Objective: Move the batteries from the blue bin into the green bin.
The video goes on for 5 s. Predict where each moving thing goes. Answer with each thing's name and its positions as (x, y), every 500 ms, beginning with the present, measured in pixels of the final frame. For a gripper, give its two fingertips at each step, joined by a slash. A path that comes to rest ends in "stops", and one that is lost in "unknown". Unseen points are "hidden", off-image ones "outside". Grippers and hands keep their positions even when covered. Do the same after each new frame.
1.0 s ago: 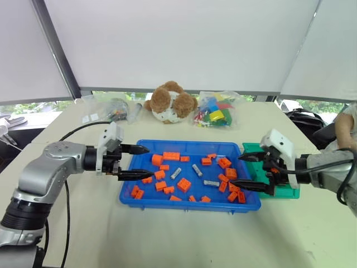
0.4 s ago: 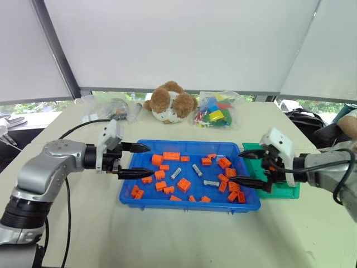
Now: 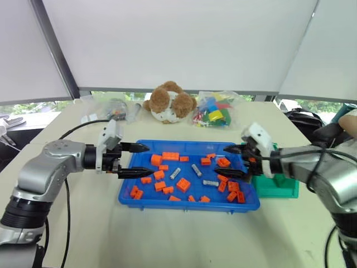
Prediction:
gray battery: (176, 173) (176, 173) (176, 173) (177, 173) hidden (261, 169) hidden hidden hidden hidden hidden
square orange block: (184, 185) (184, 185) (185, 184) (186, 184) (186, 182) (186, 182) (186, 182) (185, 180) (191, 174) stops
right gripper: (223, 149)/(214, 170) (180, 158)/(172, 176) (173, 161)/(167, 180) (173, 174)/(170, 178) (258, 146)/(257, 149) (267, 151)/(256, 159) (209, 152)/(196, 166) (198, 161)/(185, 175) (194, 166)/(191, 169) (200, 172)/(196, 175) (203, 168)/(192, 180)

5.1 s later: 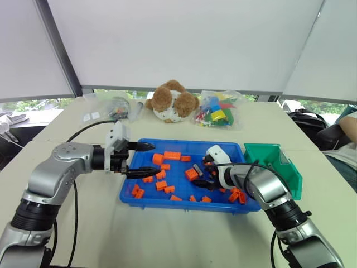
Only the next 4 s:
gray battery: (197, 170) (200, 168) (221, 160) (274, 157) hidden hidden hidden (260, 161) (260, 161)
gray battery: hidden (211, 183) (211, 183) (211, 183) (211, 183) (212, 183) (223, 174) (266, 147) (269, 178)
square orange block: (191, 174) (188, 171) (179, 175) stops
right gripper: (203, 166)/(191, 181) (201, 167)/(195, 173) (222, 159)/(219, 163) (275, 157)/(272, 160) (243, 165)/(238, 177) (216, 172)/(211, 189) (221, 171)/(219, 177) (265, 140)/(261, 146) (277, 149)/(260, 164)

